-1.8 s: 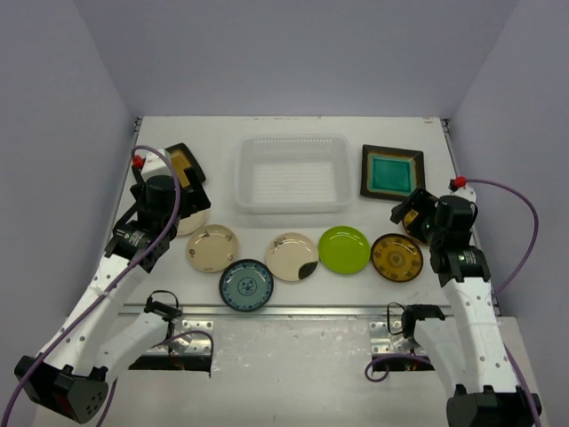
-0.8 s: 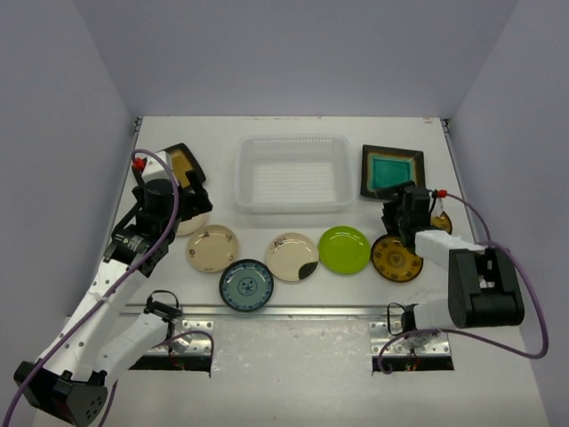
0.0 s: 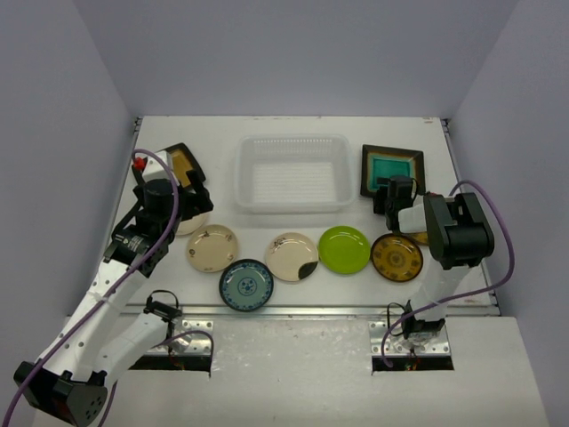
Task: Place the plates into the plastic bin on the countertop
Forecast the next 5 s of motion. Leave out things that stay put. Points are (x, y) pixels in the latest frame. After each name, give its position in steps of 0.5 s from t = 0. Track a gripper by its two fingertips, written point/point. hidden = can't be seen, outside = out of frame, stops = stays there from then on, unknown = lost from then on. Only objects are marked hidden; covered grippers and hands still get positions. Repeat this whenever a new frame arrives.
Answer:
teal square plate: (392, 173) (394, 168) (402, 165) (407, 150) (376, 126) (316, 137) (295, 164) (297, 176) (297, 181) stops
robot's left gripper: (173, 199)/(207, 192) (174, 198)/(207, 192) (176, 198)/(210, 192) (177, 197)/(210, 192) (177, 197)/(210, 192) (181, 197)/(214, 192) (183, 197)/(216, 193) (184, 197)/(216, 193) (160, 201)/(191, 187) (120, 209)/(142, 185) (132, 196)/(153, 177)
robot's right gripper: (378, 179)/(376, 196) (377, 187)/(377, 188) (390, 180)/(390, 180) (401, 169)/(401, 169) (381, 145)/(382, 146) (316, 154)/(316, 154) (321, 170)/(321, 170) (318, 179)/(325, 183) (321, 145)/(344, 154) (323, 188)/(339, 189) (323, 221)/(330, 220)

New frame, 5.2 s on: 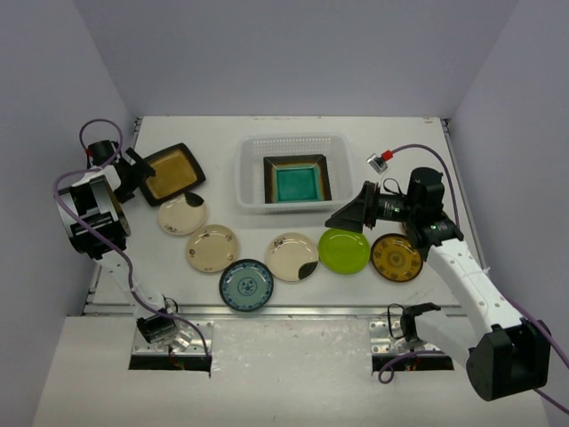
amber square plate: (169, 174) (173, 172) (177, 169) (181, 151) (180, 136) (234, 119) (294, 165) (293, 174) (293, 177) (297, 181) (297, 181)
robot's left gripper: (135, 193)/(155, 176) (147, 182)/(152, 178) (155, 175)/(157, 174) (157, 151)/(157, 151) (146, 132)/(146, 132) (210, 118)/(210, 118) (266, 158)/(266, 158) (272, 165)/(273, 163) (261, 170)/(280, 155) (262, 157)/(285, 145) (207, 150)/(238, 140)
robot's right gripper: (326, 222)/(331, 217) (327, 220)/(330, 215) (329, 218)/(332, 211) (328, 214)/(333, 210) (327, 205)/(335, 201) (330, 188)/(343, 186) (335, 191)/(350, 191) (335, 192)/(350, 191) (334, 194)/(351, 196) (337, 195)/(357, 198) (350, 213)/(376, 216)

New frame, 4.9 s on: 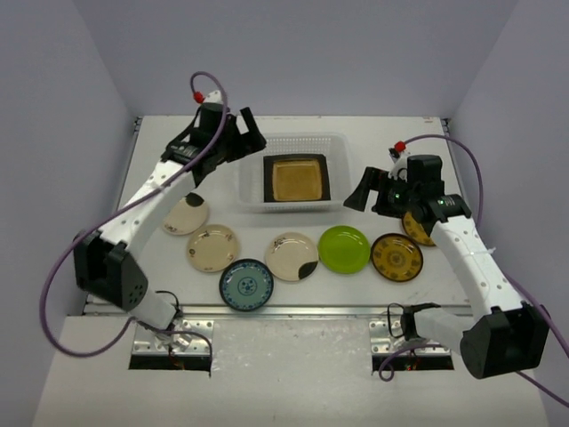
lime green plate: (344, 250) (344, 250) (344, 250) (344, 246) (338, 242) (343, 241) (347, 242) (344, 239) (343, 217) (322, 171) (307, 167)
robot's left gripper: (234, 149)/(263, 141) (195, 181)/(227, 176) (193, 209)/(225, 208) (191, 207)/(223, 205) (191, 206)/(223, 205) stops
robot's right gripper: (346, 203)/(370, 208) (350, 233)/(374, 228) (351, 237)/(364, 232) (361, 232)/(362, 231) (357, 229)/(357, 229) (364, 228)/(364, 228) (368, 226)/(368, 226) (362, 228)/(362, 228) (367, 210)/(367, 210) (350, 160)/(350, 160) (326, 151)/(326, 151)

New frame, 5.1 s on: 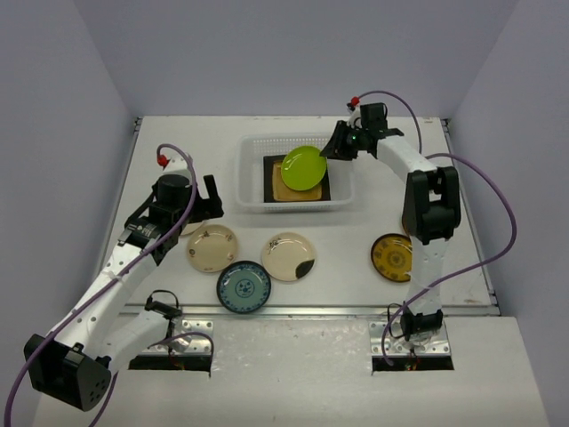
lime green plate: (304, 168) (296, 180) stops
cream plate with dark patch: (288, 257) (288, 257) (288, 257) (288, 257) (291, 248) (297, 195) (298, 172) (296, 174) stops
robot's left gripper: (187, 204)/(220, 201) (185, 204)/(217, 201) (180, 204)/(213, 200) (183, 204)/(216, 200) (184, 205)/(217, 200) (184, 204)/(217, 200) (184, 204)/(217, 200) (184, 204)/(217, 200) (260, 219)/(287, 220) (360, 241)/(386, 244) (379, 249)/(388, 250)
robot's right gripper: (322, 154)/(326, 155) (322, 140)/(344, 147) (309, 252)/(329, 255) (304, 248)/(315, 251) (314, 254)/(314, 254) (321, 211)/(321, 211) (319, 152)/(319, 152) (309, 146)/(333, 152) (359, 167)/(391, 172) (390, 201)/(424, 208) (387, 209)/(420, 214)

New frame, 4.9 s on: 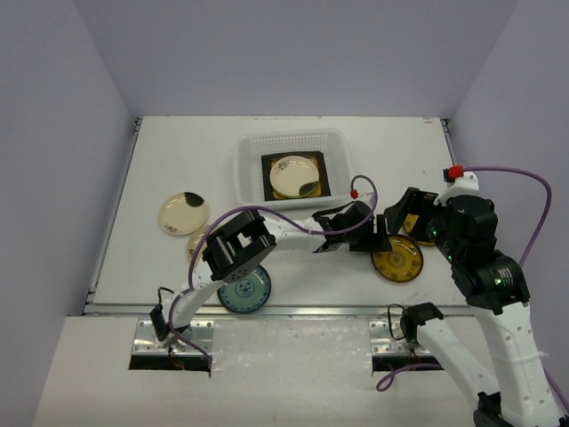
yellow patterned plate: (397, 258) (405, 262) (406, 265) (404, 270) (361, 189) (281, 156) (288, 172) (294, 175) stops
robot's left gripper: (376, 248)/(393, 250) (382, 251)/(383, 252) (383, 253)/(390, 254) (389, 260)/(389, 260) (343, 189)/(343, 189) (256, 151)/(256, 151) (266, 169)/(273, 166) (264, 174)/(289, 168) (224, 165)/(258, 164) (203, 218)/(236, 222) (203, 211)/(236, 214)
robot's right gripper: (387, 209)/(420, 214) (384, 209)/(417, 214) (383, 209)/(415, 213) (383, 209)/(415, 213) (385, 203)/(417, 213) (397, 198)/(426, 215) (400, 202)/(426, 220) (404, 205)/(427, 227) (419, 228)/(426, 257) (422, 228)/(416, 255) (423, 227)/(416, 245)

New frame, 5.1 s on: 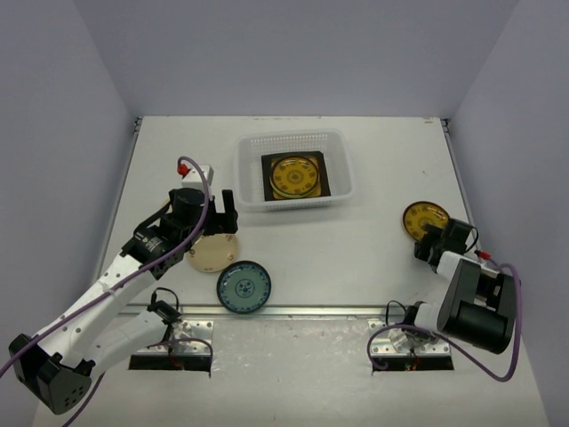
yellow patterned plate: (427, 223) (423, 221) (424, 176) (321, 157) (299, 174) stops
cream plate with dark patch: (183, 213) (183, 213) (183, 213) (183, 213) (183, 213) (183, 213) (183, 213) (183, 213) (185, 208) (187, 194) (188, 150)
robot's left gripper: (203, 211)/(236, 214) (202, 210)/(235, 213) (199, 210)/(232, 212) (196, 209)/(229, 210) (196, 210)/(230, 211) (173, 217)/(203, 206) (154, 229)/(172, 205) (160, 236)/(175, 214) (168, 221)/(169, 218) (170, 209)/(170, 209) (179, 159)/(179, 159)
robot's right gripper: (422, 230)/(416, 244) (414, 240)/(414, 240) (418, 197)/(418, 197) (331, 170)/(331, 170) (311, 176)/(318, 182) (310, 154)/(335, 165) (314, 208)/(334, 209) (316, 208)/(334, 206) (318, 205)/(337, 204) (321, 203)/(339, 203) (331, 196)/(350, 199)

